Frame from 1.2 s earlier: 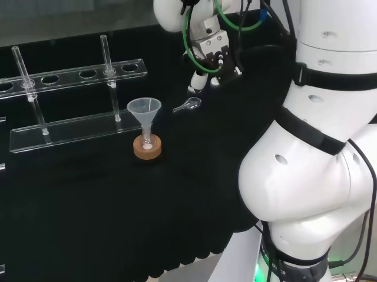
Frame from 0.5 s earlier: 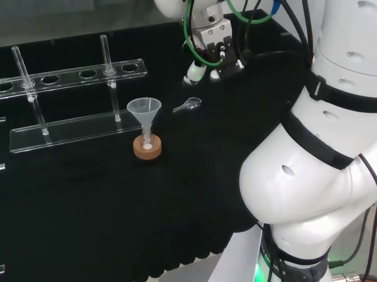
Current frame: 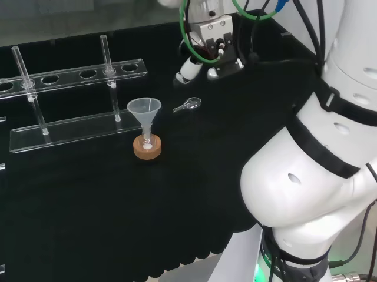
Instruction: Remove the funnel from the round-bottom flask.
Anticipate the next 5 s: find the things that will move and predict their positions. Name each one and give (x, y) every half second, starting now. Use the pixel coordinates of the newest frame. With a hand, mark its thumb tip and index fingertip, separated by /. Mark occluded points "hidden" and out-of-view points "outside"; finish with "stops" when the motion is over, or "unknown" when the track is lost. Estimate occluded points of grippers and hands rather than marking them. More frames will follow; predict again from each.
translucent plastic funnel: (145, 114) (145, 114) (145, 114) (145, 114) (145, 114) (145, 114) (145, 114) (149, 114) (148, 107) (145, 98) (141, 90)
robot hand: (177, 82)/(195, 66) (160, 94)/(178, 76) (142, 106)/(162, 85) (133, 115)/(152, 93) (130, 122)/(148, 99) (131, 125)/(147, 103) (137, 127)/(148, 106) (143, 126)/(151, 107) (142, 121)/(149, 102) (138, 115)/(146, 95) (135, 109)/(143, 89)

